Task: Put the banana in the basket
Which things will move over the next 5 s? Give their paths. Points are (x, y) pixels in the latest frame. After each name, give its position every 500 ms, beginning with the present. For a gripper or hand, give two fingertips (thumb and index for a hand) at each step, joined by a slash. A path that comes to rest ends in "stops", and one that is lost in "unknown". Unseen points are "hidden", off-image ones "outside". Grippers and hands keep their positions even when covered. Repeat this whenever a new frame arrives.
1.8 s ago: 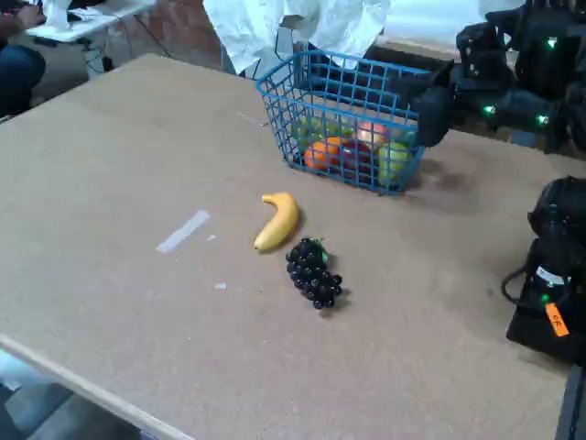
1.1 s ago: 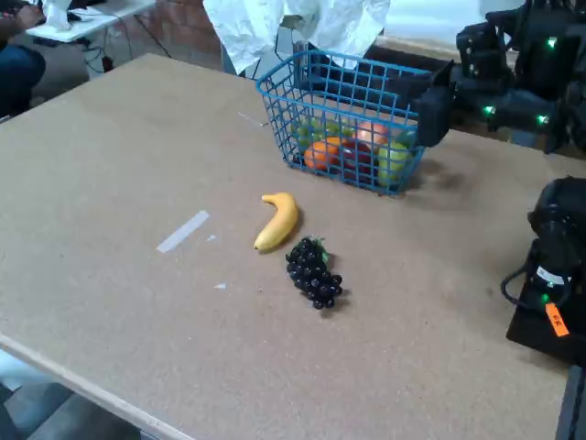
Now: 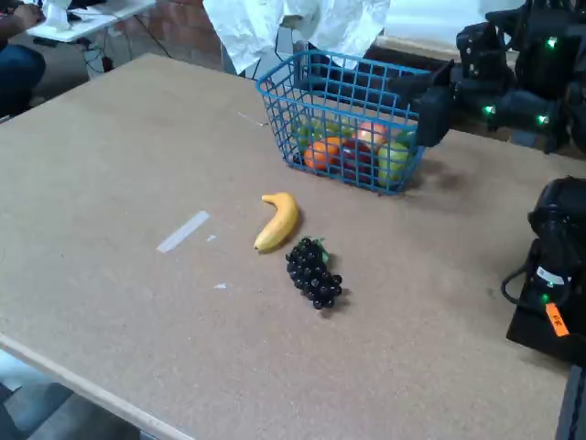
human hand: (38, 13)/(45, 17) (38, 13)/(45, 17) (38, 13)/(45, 17) (38, 13)/(45, 17) (38, 13)/(45, 17) (32, 10)/(35, 5) outside outside outside outside outside
gripper: (389, 82)/(389, 82) (389, 81)/(389, 81) (384, 57)/(384, 57) (356, 5)/(356, 5) outside (270, 47)/(270, 47) (292, 96)/(292, 96) (292, 105)/(307, 107) (297, 136)/(316, 138) (290, 183)/(328, 183) (282, 195)/(320, 200)

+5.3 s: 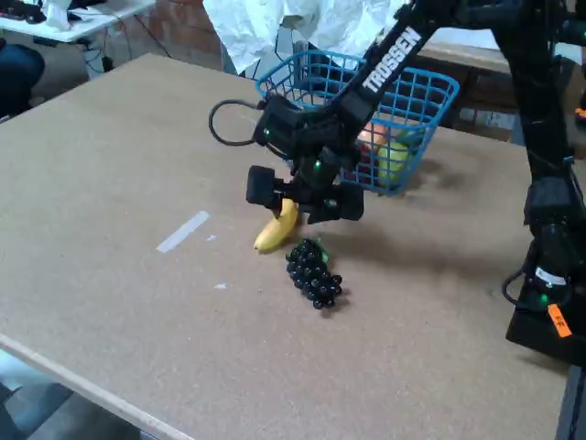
yellow banana: (280, 220) (273, 216) (272, 215) (270, 215) (270, 211) (257, 163) (248, 78) (279, 39) (331, 36) (384, 34) (398, 48)
gripper: (274, 216)/(310, 221) (266, 206)/(301, 213) (259, 201)/(293, 208) (263, 212)/(294, 218) (267, 211)/(288, 216) (254, 169)/(275, 175) (243, 75)/(264, 79) (278, 12)/(300, 7) outside (388, 14)/(413, 10) (398, 58)/(420, 55)

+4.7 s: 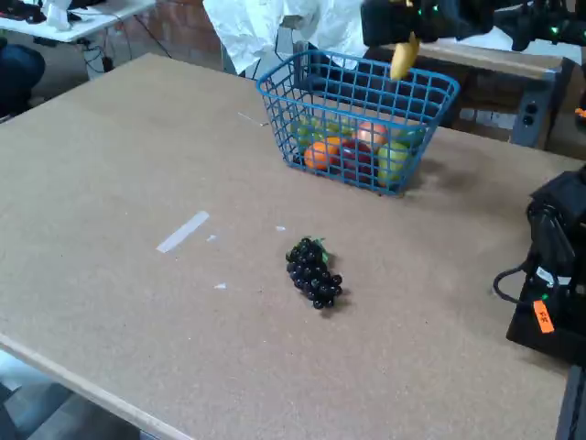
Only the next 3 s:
yellow banana: (405, 33) (394, 58) (383, 82) (373, 106) (366, 126) (363, 135) (363, 135)
gripper: (399, 30)/(423, 27) (390, 75)/(412, 72) (378, 101)/(399, 98) (366, 92)/(393, 91) (364, 86)/(397, 85) (370, 43)/(397, 44) (395, 5)/(395, 5)

